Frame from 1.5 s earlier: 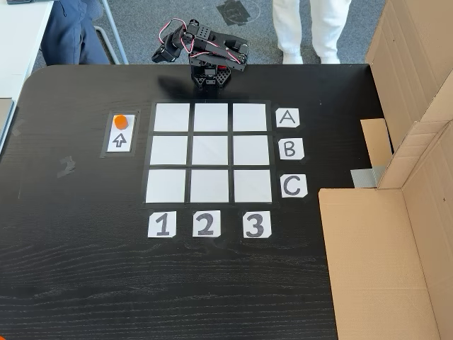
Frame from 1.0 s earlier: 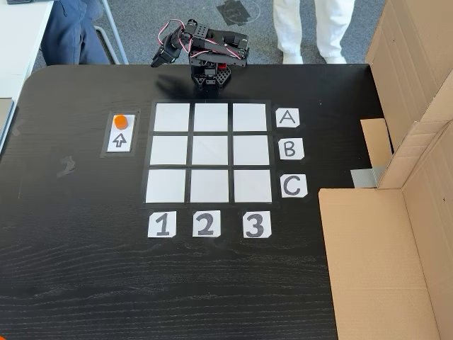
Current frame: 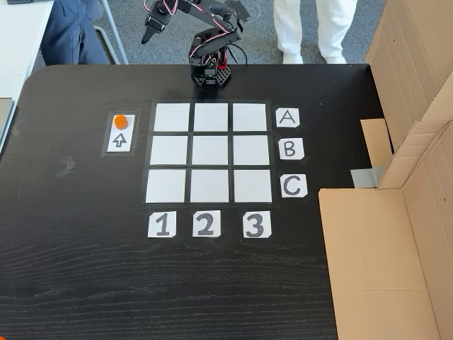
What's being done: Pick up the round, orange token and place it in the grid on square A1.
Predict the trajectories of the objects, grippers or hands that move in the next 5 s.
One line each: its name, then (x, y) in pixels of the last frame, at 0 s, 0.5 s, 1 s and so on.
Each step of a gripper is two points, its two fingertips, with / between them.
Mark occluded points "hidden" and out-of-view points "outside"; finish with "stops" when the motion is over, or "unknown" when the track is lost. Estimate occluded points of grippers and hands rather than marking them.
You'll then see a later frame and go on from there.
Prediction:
gripper: (145, 40)/(149, 32) (136, 38)/(140, 29) (123, 48)/(124, 40) (112, 71)/(111, 60) (117, 93)/(115, 82) (122, 106)/(123, 95) (122, 111)/(125, 100) (122, 117)/(124, 105) (123, 120)/(125, 107) stops

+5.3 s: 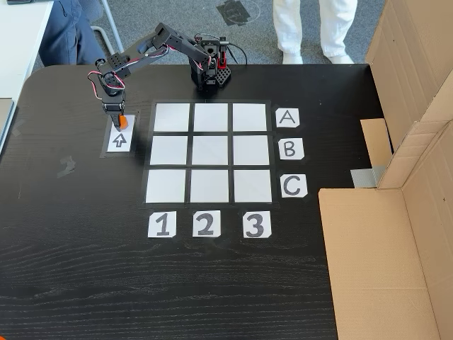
round orange token: (121, 122) (118, 118) (115, 114) (117, 105) (128, 90) (144, 85) (164, 87) (170, 92) (172, 99) (172, 106) (171, 111)
gripper: (121, 122)/(124, 110) (122, 122)/(123, 114) (121, 122)/(122, 114) (108, 107)/(110, 100) (121, 90)/(122, 83) (148, 84)/(148, 78) (166, 87)/(165, 80) (173, 94)/(171, 87) (172, 101)/(170, 94) (172, 108)/(170, 101) (173, 114)/(171, 107)

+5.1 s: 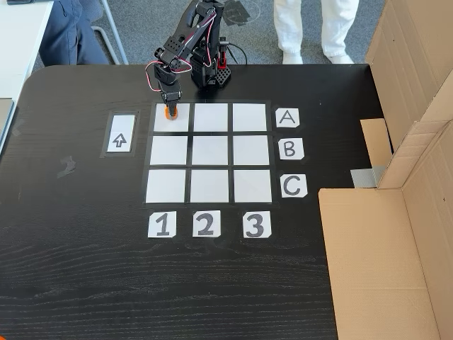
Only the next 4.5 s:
gripper: (172, 114)/(170, 108) (172, 115)/(170, 108) (171, 114)/(169, 105) (169, 113)/(167, 101) (150, 105)/(148, 94) (133, 67)/(134, 58) (140, 38)/(143, 33) (147, 46)/(150, 42) (150, 56)/(153, 52) (150, 61)/(153, 57)

